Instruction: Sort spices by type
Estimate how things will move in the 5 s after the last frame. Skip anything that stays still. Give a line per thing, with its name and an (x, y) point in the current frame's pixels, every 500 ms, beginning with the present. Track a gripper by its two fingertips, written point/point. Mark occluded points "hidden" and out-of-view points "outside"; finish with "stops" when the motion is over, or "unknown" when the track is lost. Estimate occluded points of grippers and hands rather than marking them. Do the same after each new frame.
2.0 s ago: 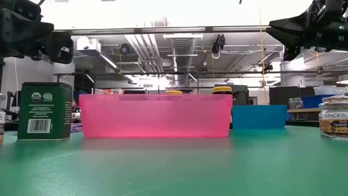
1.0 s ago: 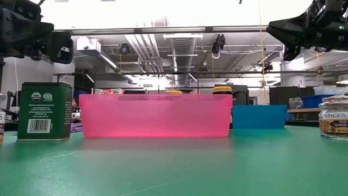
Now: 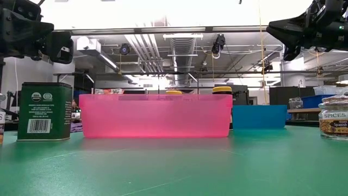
robot's left gripper: (68, 36)/(53, 30) (68, 36)/(53, 30) (68, 36)/(54, 34) (80, 42)/(72, 44) outside outside (115, 6)/outside (112, 3)/outside (121, 10)/(124, 6) (121, 21)/(123, 14) (119, 19)/(120, 13)
robot's right gripper: (266, 32)/(264, 35) (266, 31)/(264, 35) (266, 30)/(264, 35) (252, 11)/(252, 16) (223, 7)/(225, 12) (226, 8)/(228, 11) (224, 40)/(226, 42) (213, 54)/(217, 56) (201, 48)/(204, 51) (214, 60)/(229, 65) (208, 83)/(233, 86)

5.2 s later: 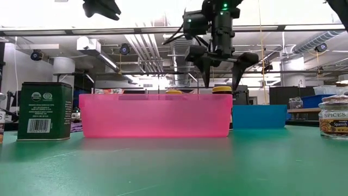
dark jar with yellow lid: (222, 108) (222, 108) (222, 108) (254, 82) (306, 38) (337, 12) hidden hidden hidden hidden hidden
robot's left gripper: (119, 19)/(120, 15) (118, 18)/(120, 14) (120, 16)/(122, 11) (124, 12)/(125, 8) (126, 10)/(127, 6) (130, 5)/(132, 0) (130, 5)/outside (132, 3)/outside (132, 3)/outside (134, 4)/outside (134, 5)/outside
robot's right gripper: (208, 89)/(233, 91) (210, 98)/(233, 99) (214, 101)/(230, 101) (219, 89)/(235, 89) (262, 4)/(280, 14) outside outside outside outside outside outside

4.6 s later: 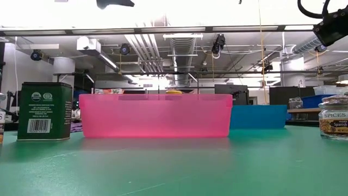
robot's left gripper: (134, 5)/outside (134, 5)/outside (135, 5)/outside (135, 5)/(137, 0) (137, 4)/outside outside outside outside (74, 32)/(66, 23) (67, 39)/(58, 26) (71, 62)/(54, 47)
robot's right gripper: outside outside outside outside (229, 20)/(249, 36) (210, 30)/(222, 44) (204, 38)/(215, 50) (202, 41)/(213, 54) (201, 42)/(214, 55) (205, 43)/(219, 56) (205, 43)/(220, 56)

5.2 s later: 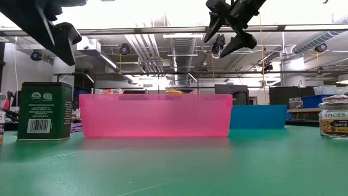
green spice tin: (45, 112) (45, 112) (45, 112) (45, 112) (42, 100) (36, 71) (72, 55) (126, 56) (137, 93) (136, 100) (135, 108)
robot's left gripper: (72, 65)/(53, 50) (68, 84)/(46, 73) (66, 94)/(42, 85) (62, 103)/(43, 99) (54, 102)/(45, 100) (52, 78)/(43, 73) (75, 14)/(68, 4) (137, 54)/(135, 50) (141, 83)/(139, 81) (132, 97)/(129, 96) (135, 98)/(133, 97)
robot's right gripper: (205, 43)/(220, 56) (205, 43)/(220, 56) (205, 43)/(220, 57) (205, 43)/(220, 57) (205, 43)/(220, 57) (205, 43)/(220, 57) (205, 43)/(220, 56) (215, 38)/(229, 51) (216, 34)/(230, 48) stops

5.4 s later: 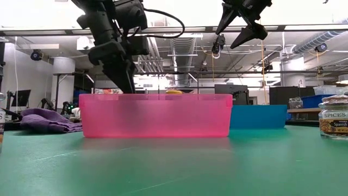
robot's left gripper: (135, 97)/(132, 96) (136, 87)/(134, 86) (144, 43)/(143, 39) (120, 7)/outside outside outside (101, 1)/outside (103, 3)/outside (106, 6)/outside stops
robot's right gripper: (216, 34)/(230, 48) (216, 34)/(230, 48) (206, 28)/(220, 43) (186, 26)/(201, 40) (174, 51)/(193, 59) (172, 83)/(191, 86) (176, 102)/(191, 102) (177, 107)/(190, 107) (181, 107)/(187, 108) (178, 101)/(184, 101) (174, 66)/(179, 68)

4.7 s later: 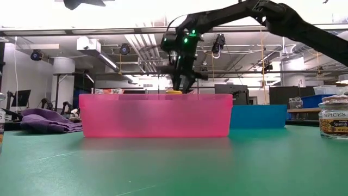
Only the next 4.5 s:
green spice tin: hidden (176, 58) (176, 45) (169, 91) (166, 103) (167, 109) (169, 114) stops
robot's left gripper: (106, 6)/outside (106, 8)/outside (106, 7)/outside (97, 5)/outside (91, 0)/outside (89, 3)/outside (90, 3)/outside (90, 3)/outside (96, 4)/outside (122, 10)/(125, 4)
robot's right gripper: (178, 94)/(183, 95) (170, 40)/(174, 43) (173, 27)/(173, 33) (164, 78)/(163, 80) (164, 89)/(164, 91) (167, 99)/(167, 99) (169, 101)/(168, 102) (169, 94)/(169, 95) (172, 47)/(175, 54) (196, 37)/(201, 42)

